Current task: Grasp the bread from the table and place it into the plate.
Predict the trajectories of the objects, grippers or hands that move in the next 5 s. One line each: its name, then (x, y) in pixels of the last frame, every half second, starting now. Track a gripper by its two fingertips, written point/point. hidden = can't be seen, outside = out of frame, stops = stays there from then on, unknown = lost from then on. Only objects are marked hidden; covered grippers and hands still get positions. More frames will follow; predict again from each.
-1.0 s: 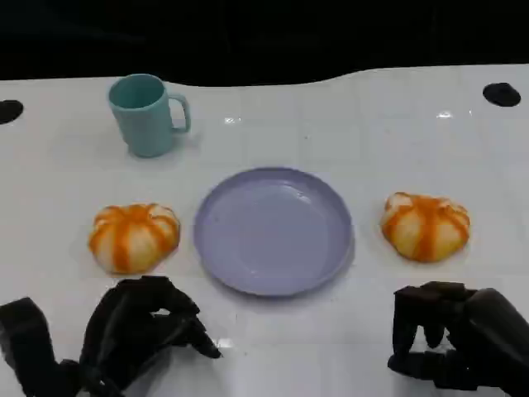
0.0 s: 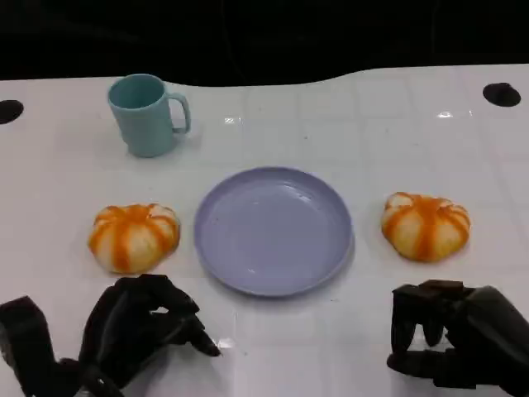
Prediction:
orange-striped bread roll: (426, 227) (426, 227) (426, 227) (426, 227) (426, 227) (425, 226) (425, 224) (427, 225) (425, 227) (393, 190) (318, 194)
right gripper: (388, 361)/(398, 352) (399, 341)/(392, 308) (409, 320)/(387, 265) (425, 300)/(393, 220) (433, 280)/(394, 193) (431, 269)/(391, 188) (426, 268)/(390, 195) (421, 260)/(393, 205) (418, 259)/(394, 208) (388, 232)/(366, 179) (322, 235)/(291, 186)

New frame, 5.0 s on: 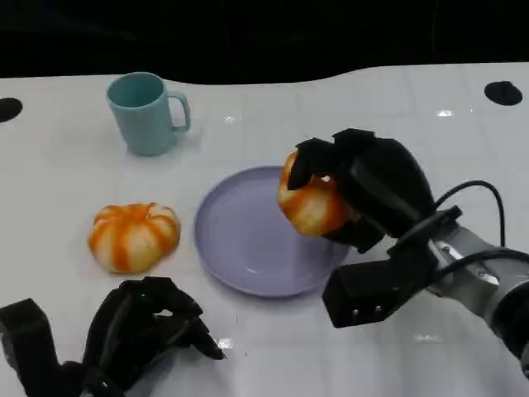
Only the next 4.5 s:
orange-striped bread roll: (318, 194) (294, 223) (279, 230) (267, 238) (260, 247) stops
right gripper: (322, 235)/(291, 186) (299, 259)/(262, 211) (288, 253)/(255, 188) (288, 251)/(257, 173) (305, 255)/(270, 170) (342, 267)/(317, 236) (376, 298)/(359, 299) (400, 335)/(385, 344) (405, 340)/(393, 348) (407, 335)/(394, 343)

